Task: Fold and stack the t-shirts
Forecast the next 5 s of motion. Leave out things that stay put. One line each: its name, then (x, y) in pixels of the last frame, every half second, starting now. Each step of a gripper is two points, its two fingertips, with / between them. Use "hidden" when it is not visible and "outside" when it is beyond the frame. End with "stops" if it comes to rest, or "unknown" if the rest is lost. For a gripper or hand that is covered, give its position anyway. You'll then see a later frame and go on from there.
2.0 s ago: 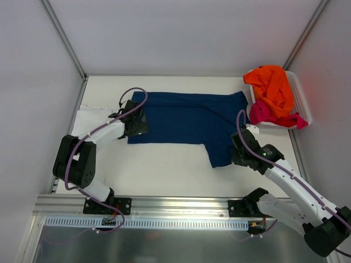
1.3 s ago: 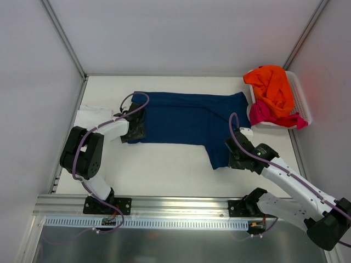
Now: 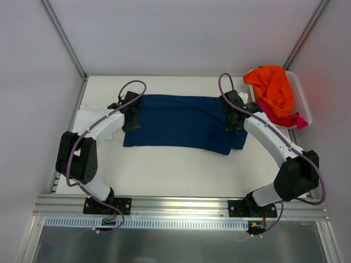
navy blue t-shirt: (186, 123) (186, 123) (186, 123) (186, 121) (186, 117) (186, 116) stops
robot's left gripper: (130, 130)/(133, 129) (121, 143)/(137, 141) (129, 144)/(134, 143) (131, 144)/(132, 143) (130, 126)/(131, 126) (134, 121)/(135, 121) (133, 111)/(135, 111) (134, 113)/(136, 113) (134, 109)/(136, 109) (132, 108)/(134, 107) (123, 106)/(139, 103)
robot's right gripper: (235, 129)/(235, 129) (232, 127)/(232, 127) (233, 129)/(233, 129) (234, 129)/(234, 129) (234, 110)/(234, 110) (235, 108)/(235, 108) (241, 97)/(241, 97) (239, 102)/(239, 102) (239, 98)/(239, 98) (238, 99)/(238, 99) (230, 97)/(247, 98)

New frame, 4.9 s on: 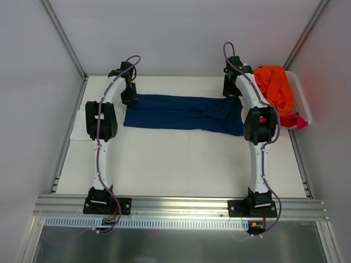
navy blue t-shirt: (185, 114) (185, 114) (185, 114) (185, 114) (186, 118) (186, 120) (184, 121) (184, 121) (184, 121) (184, 124) (189, 131)
robot's left gripper: (129, 105)/(135, 105) (127, 98)/(144, 96) (142, 114)/(142, 114) (141, 115)/(142, 115) (140, 117)/(140, 117) (139, 121)/(139, 121) (127, 118)/(145, 115) (139, 126)/(139, 126) (141, 126)/(141, 126) (145, 141)/(146, 141) (160, 159)/(160, 159)
robot's right gripper: (231, 97)/(245, 98) (236, 100)/(248, 100) (228, 108)/(228, 108) (228, 121)/(228, 121) (242, 130)/(242, 130) (246, 129)/(246, 129) (237, 122)/(238, 122) (224, 126)/(224, 126) (221, 126)/(221, 126) (220, 120)/(220, 120) (217, 110)/(217, 110)

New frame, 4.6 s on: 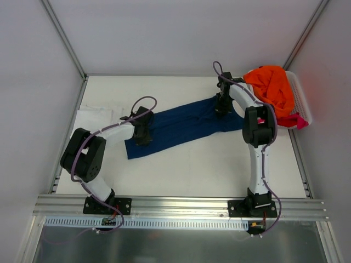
navy blue t-shirt: (184, 124) (190, 132) (196, 141) (198, 146) (197, 145) (197, 145) (197, 145) (197, 144) (194, 139) (190, 135) (189, 134)
robot's left gripper: (147, 144)/(147, 144) (163, 161)/(164, 161) (195, 174)/(195, 174) (198, 181)/(199, 181) (199, 136)/(220, 140) (196, 105)/(196, 105) (193, 105)/(193, 105) (197, 108)/(197, 108) (187, 101)/(188, 101) (175, 94)/(175, 93) (172, 87)/(180, 83)
robot's right gripper: (220, 118)/(220, 118) (216, 110)/(216, 110) (212, 106)/(212, 106) (206, 101)/(206, 101) (208, 78)/(214, 80) (221, 90)/(221, 90) (215, 111)/(215, 111) (217, 116)/(217, 116) (211, 108)/(211, 108) (199, 104)/(199, 104) (198, 94)/(209, 94)

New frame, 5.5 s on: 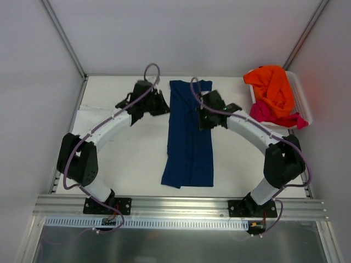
robot's left gripper: (171, 111)/(171, 111) (162, 152)/(166, 152) (158, 157)/(163, 157) (157, 164)/(161, 164) (157, 165)/(161, 165) (156, 166)/(160, 165) (156, 167)/(160, 166) (156, 167)/(160, 166) (155, 167)/(160, 167) (155, 168)/(159, 167) (159, 167)/(163, 166)
robot's right gripper: (199, 128)/(199, 128) (190, 166)/(193, 165) (183, 175)/(188, 174) (178, 181)/(183, 180) (181, 180)/(181, 180) (177, 182)/(184, 179) (176, 183)/(183, 180) (180, 182)/(180, 182) (183, 182)/(183, 182) (184, 182)/(184, 182) (188, 183)/(188, 183)

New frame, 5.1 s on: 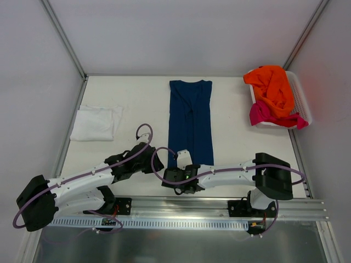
robot's left gripper: (160, 166)/(163, 166) (173, 175)/(176, 175) (177, 177)/(180, 177) (163, 169)/(174, 169) (156, 175)/(167, 175) (163, 178)/(171, 177) (168, 183)/(176, 182) (170, 185)/(170, 185) (173, 185)/(174, 185) (170, 184)/(170, 184) (174, 173)/(174, 173)
robot's right gripper: (188, 183)/(188, 183) (184, 185)/(202, 180) (186, 178)/(206, 174) (203, 176)/(223, 176) (205, 179)/(223, 181) (201, 177)/(217, 181) (201, 178)/(214, 181) (206, 181)/(211, 182) (209, 182)/(209, 182) (208, 179)/(208, 179) (206, 169)/(206, 169)

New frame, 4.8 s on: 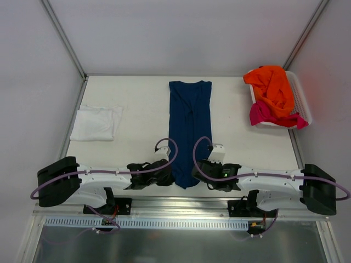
navy blue t-shirt: (190, 134) (190, 126) (190, 122) (190, 119) (190, 116) (191, 114) (191, 113) (191, 113) (191, 113) (191, 112) (190, 109)
robot's left gripper: (173, 179)/(174, 179) (171, 160)/(171, 160) (177, 145)/(177, 145) (175, 132)/(176, 132) (174, 126)/(174, 126) (176, 119)/(176, 119) (162, 113)/(179, 111) (173, 105)/(173, 105) (185, 122)/(186, 122) (186, 124)/(187, 124) (181, 108)/(181, 108)
robot's right gripper: (205, 172)/(205, 172) (208, 161)/(208, 161) (205, 147)/(205, 147) (204, 134)/(204, 134) (206, 124)/(206, 124) (204, 117)/(204, 117) (201, 107)/(216, 108) (214, 109)/(214, 109) (201, 118)/(201, 118) (194, 118)/(194, 118) (193, 122)/(193, 122)

